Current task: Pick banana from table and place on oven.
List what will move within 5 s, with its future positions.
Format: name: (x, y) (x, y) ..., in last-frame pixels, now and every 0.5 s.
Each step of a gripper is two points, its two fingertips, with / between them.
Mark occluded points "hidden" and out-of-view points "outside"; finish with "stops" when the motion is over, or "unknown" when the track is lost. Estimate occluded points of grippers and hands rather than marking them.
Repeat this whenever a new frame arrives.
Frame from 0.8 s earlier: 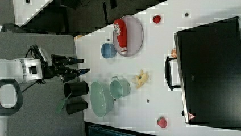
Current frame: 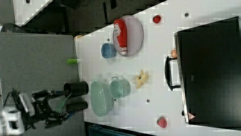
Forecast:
peeled yellow toy banana: (142, 79) (142, 79) (142, 79) (142, 79) (142, 80) (121, 77) (100, 75) (87, 73) (140, 72) (184, 77) (208, 81)
black robot gripper: (70, 92)/(74, 112) (105, 78)/(113, 94) (125, 74)/(134, 85) (133, 77)/(139, 85) (141, 79)/(145, 85) (120, 77)/(124, 82) (99, 75)/(104, 80) (87, 73)/(91, 78) (138, 72)/(141, 77) (182, 77)/(185, 84) (188, 80)/(193, 89)

